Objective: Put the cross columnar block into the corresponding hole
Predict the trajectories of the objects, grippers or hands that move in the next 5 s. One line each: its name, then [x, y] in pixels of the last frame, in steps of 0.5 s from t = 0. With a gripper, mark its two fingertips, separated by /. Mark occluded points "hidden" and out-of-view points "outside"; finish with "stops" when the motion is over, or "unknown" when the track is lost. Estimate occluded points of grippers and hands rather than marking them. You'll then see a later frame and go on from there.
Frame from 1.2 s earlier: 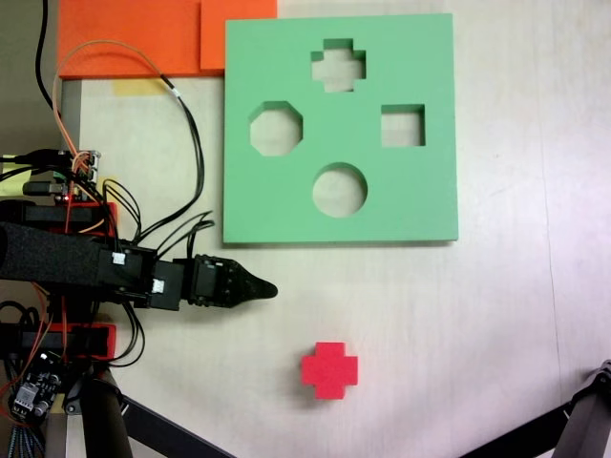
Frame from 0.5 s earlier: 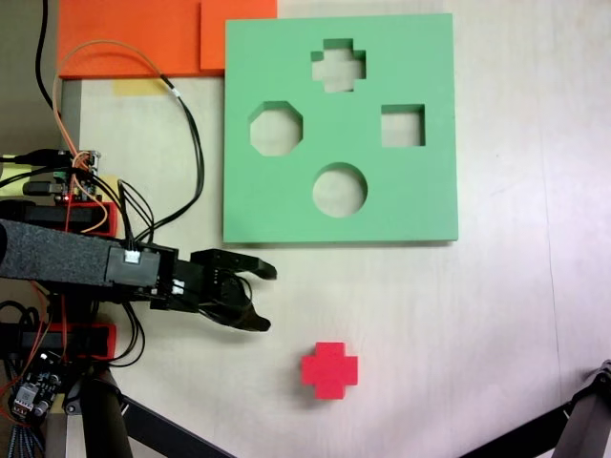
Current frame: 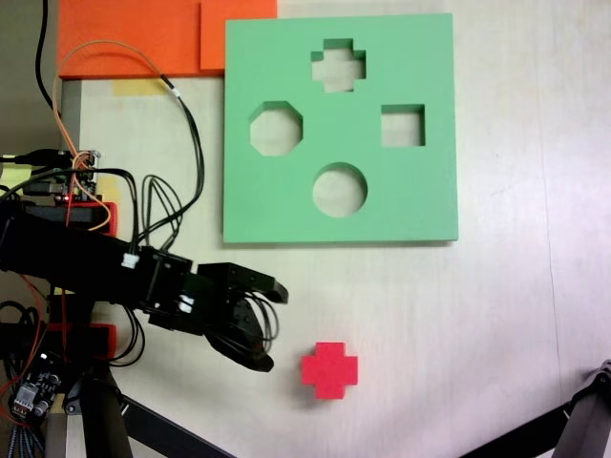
red cross-shaped block: [329, 370] [329, 370] [329, 370] [328, 369] [326, 366] [325, 364] [323, 361] [321, 356] [319, 350] [312, 203] [318, 144]
black robot gripper: [284, 299]/[270, 366] [302, 319]/[288, 382] [319, 338]/[306, 397] [328, 345]/[315, 400] [331, 343]/[317, 394] [332, 342]/[315, 387] [331, 341]/[311, 380] [329, 336]/[310, 374] [327, 331]/[309, 368] [306, 179]/[302, 232] [308, 120]/[310, 174]

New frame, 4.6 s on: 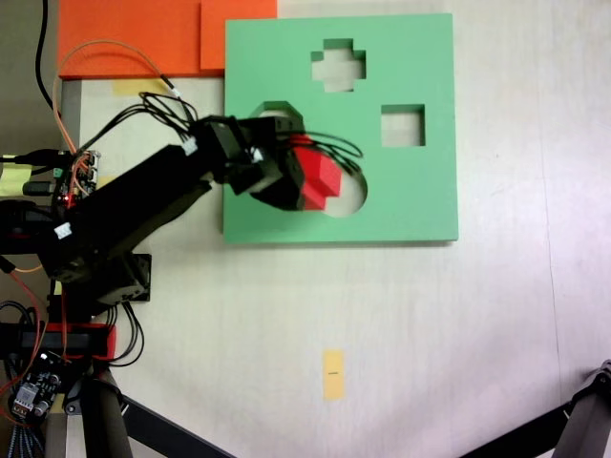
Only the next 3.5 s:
red cross-shaped block: [310, 174] [319, 136] [329, 99] [338, 61] stops
black robot gripper: [302, 149]/[301, 204] [310, 113]/[312, 166] [318, 78]/[324, 128] [327, 42]/[335, 91] [318, 39]/[338, 82] [317, 91]/[362, 149] [331, 283]/[350, 259] [284, 288]/[285, 287]

